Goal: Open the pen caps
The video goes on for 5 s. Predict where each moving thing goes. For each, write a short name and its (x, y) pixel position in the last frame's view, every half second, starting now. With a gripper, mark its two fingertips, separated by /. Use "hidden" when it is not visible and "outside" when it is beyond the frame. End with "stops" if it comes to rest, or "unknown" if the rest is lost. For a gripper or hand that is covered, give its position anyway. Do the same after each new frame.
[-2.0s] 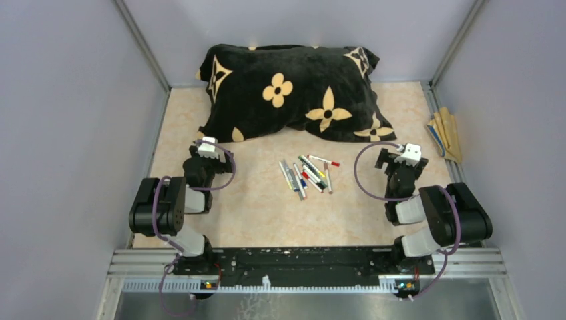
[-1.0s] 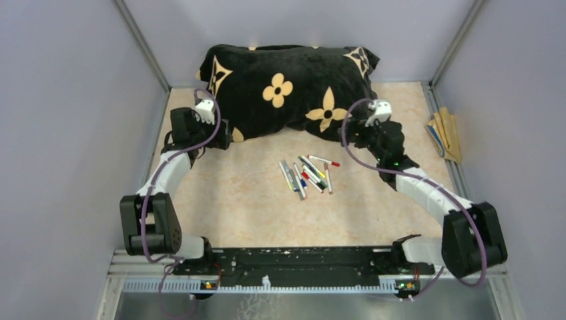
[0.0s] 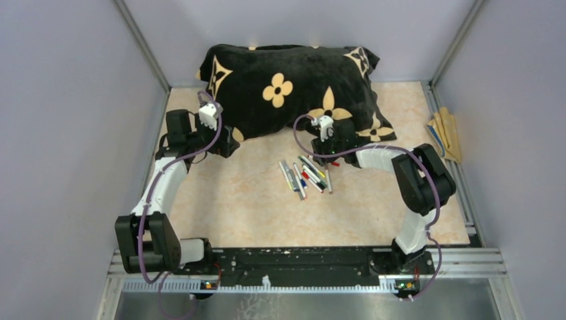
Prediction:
white marker with red end: (323, 160) (320, 153) (318, 146) (291, 140) (278, 128) (270, 132) (267, 135) (265, 146) hidden hidden hidden
red pen cap: (335, 164) (330, 160) (326, 157) (293, 156) (276, 146) (267, 150) hidden hidden hidden hidden hidden
robot's left gripper: (220, 134)/(239, 144) (222, 135)/(240, 145) (228, 139)/(245, 151) (256, 134)/(269, 148) (270, 141)/(279, 152) (275, 146)/(275, 147) (266, 145)/(267, 147) (264, 148)/(265, 151) (265, 148)/(265, 151) (265, 145)/(264, 151) (266, 151)/(263, 171)
robot's right gripper: (313, 159)/(321, 153) (314, 157)/(317, 155) (314, 147)/(314, 147) (292, 128)/(292, 128) (278, 121)/(278, 121) (272, 124)/(272, 124) (274, 122)/(284, 122) (269, 132)/(276, 130) (267, 155)/(271, 154) (270, 158)/(270, 158) (276, 174)/(276, 174)

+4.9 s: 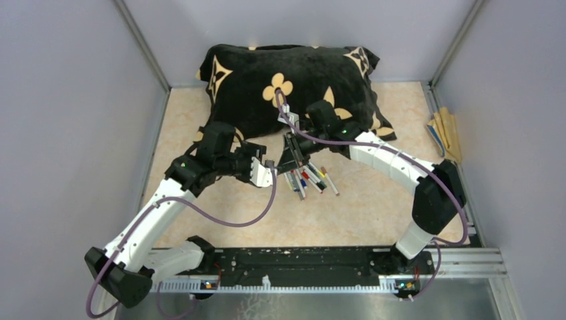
white marker with red end: hidden (277, 173) (278, 170) (292, 177) (301, 181) hidden hidden hidden (361, 182) stops
red pen cap: hidden (262, 172) hidden hidden hidden hidden hidden hidden (237, 178) (228, 180) (229, 180)
robot's left gripper: (266, 150)/(263, 170) (264, 160)/(260, 177) (263, 162)/(262, 163) (268, 162)/(267, 165) (251, 161)/(250, 164) (255, 167)/(255, 170) (254, 171)/(254, 174) (254, 164)/(257, 179) (254, 138)/(260, 161) (229, 146)/(237, 165) (208, 165)/(216, 180)
robot's right gripper: (275, 173)/(276, 173) (277, 175)/(277, 175) (275, 172)/(275, 172) (282, 176)/(283, 176) (306, 178)/(307, 178) (352, 179)/(353, 179) (360, 179)/(361, 180) (359, 183)/(365, 185) (338, 165)/(353, 166) (323, 178)/(334, 176) (321, 181)/(330, 179)

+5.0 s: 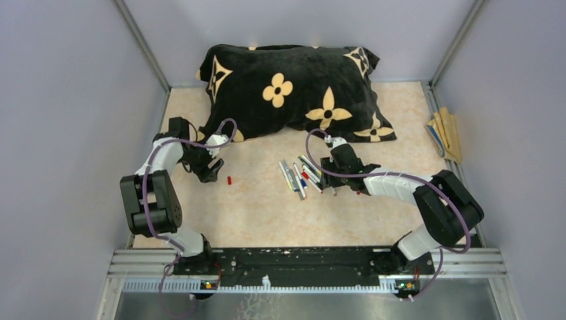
white marker with tan end: (331, 182) (331, 182) (331, 182) (332, 182) (329, 180) (310, 173) (295, 176) (293, 178) (294, 178) (298, 178) (315, 182)
tan pen cap: hidden hidden (326, 170) (327, 170) (323, 167) (306, 159) hidden hidden hidden hidden hidden
robot's left gripper: (208, 164)/(217, 180) (230, 160)/(236, 178) (238, 160)/(244, 179) (239, 159)/(245, 179) (247, 157)/(251, 180) (275, 151)/(271, 178) (287, 156)/(280, 173) (281, 167)/(280, 168) (280, 165)/(279, 167) (284, 160)/(283, 162) (252, 144)/(251, 147)
robot's right gripper: (321, 181)/(330, 179) (324, 181)/(330, 180) (328, 180)/(332, 180) (329, 183)/(333, 182) (332, 182)/(332, 182) (302, 166)/(302, 166) (291, 181)/(291, 181) (288, 181)/(291, 179) (284, 179)/(284, 179) (293, 174)/(293, 174) (311, 191)/(311, 191)

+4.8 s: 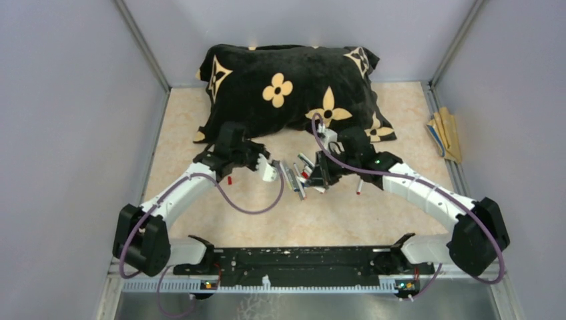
white marker with tan end: (309, 182) (329, 181) hidden hidden hidden (352, 184) (352, 184) (352, 184) (352, 184) (352, 184) hidden
white marker with yellow end: (310, 163) (310, 163) (310, 163) (310, 163) (310, 163) (310, 163) (310, 163) (312, 163) (312, 163) (308, 143) (279, 133)
yellow pen cap: hidden (319, 171) (319, 171) (319, 171) (319, 171) (319, 171) (319, 171) (319, 171) (317, 173) (313, 158) (280, 152)
robot's left gripper: (265, 147)/(264, 150) (251, 156)/(250, 159) (251, 178)/(251, 181) (251, 175)/(252, 183) (252, 161)/(255, 183) (245, 129)/(255, 152) (238, 128)/(250, 151) (239, 131)/(251, 153) (242, 135)/(253, 157) (248, 138)/(260, 159) (264, 143)/(272, 159)
robot's right gripper: (306, 184)/(307, 184) (325, 176)/(325, 176) (340, 170)/(340, 170) (348, 177)/(349, 177) (350, 177)/(356, 178) (321, 153)/(329, 152) (312, 158)/(318, 156) (309, 161)/(313, 160) (310, 161)/(311, 161) (307, 143)/(307, 143) (278, 131)/(278, 131)

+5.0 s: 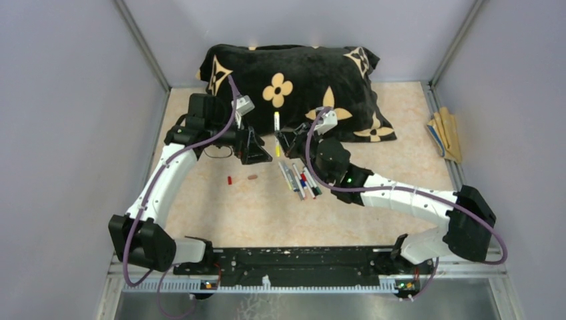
white marker with yellow end: (277, 133) (272, 133) (272, 142) (272, 151) (272, 160) (272, 161) (276, 164) (279, 167) hidden hidden hidden
yellow pen cap: (278, 151) (272, 150) hidden hidden hidden hidden hidden (266, 160) hidden hidden hidden
robot's left gripper: (265, 143)/(272, 158) (271, 148)/(274, 157) (272, 153)/(272, 153) (263, 154)/(263, 154) (257, 153)/(257, 153) (256, 149)/(256, 149) (258, 150)/(258, 150) (265, 146)/(261, 170) (270, 153)/(265, 174) (269, 166)/(268, 168) (272, 163)/(272, 164)
robot's right gripper: (278, 131)/(278, 131) (272, 132)/(272, 132) (268, 128)/(269, 128) (287, 126)/(297, 126) (272, 152)/(284, 151) (270, 162)/(278, 162) (270, 166)/(270, 166) (280, 173)/(280, 173) (281, 177)/(282, 177) (280, 178)/(280, 178) (288, 179)/(289, 178)

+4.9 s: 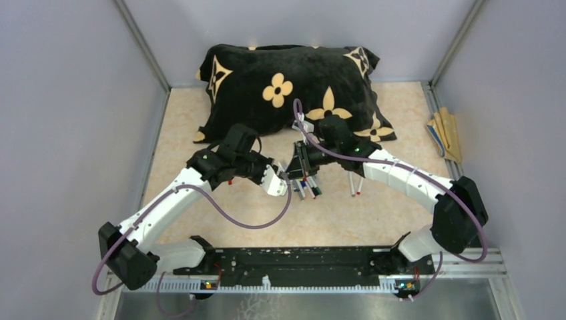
slim dark green pen: (310, 168) (310, 168) (310, 168) (310, 168) (310, 168) (310, 168) (310, 168) (311, 168) (314, 167) (299, 151) (279, 138)
robot's left gripper: (270, 165)/(270, 165) (241, 156)/(241, 157) (236, 164)/(236, 164) (235, 171)/(235, 174) (235, 170)/(238, 179) (238, 143)/(246, 163) (234, 132)/(246, 152) (233, 137)/(246, 156) (233, 138)/(247, 156) (242, 142)/(255, 157) (262, 151)/(269, 162)
robot's right gripper: (284, 178)/(284, 178) (308, 183)/(309, 183) (348, 177)/(349, 177) (353, 176)/(354, 176) (353, 174)/(358, 175) (343, 160)/(351, 161) (309, 160)/(315, 159) (303, 162)/(308, 161) (311, 160)/(311, 160) (311, 133)/(311, 133) (276, 130)/(276, 130)

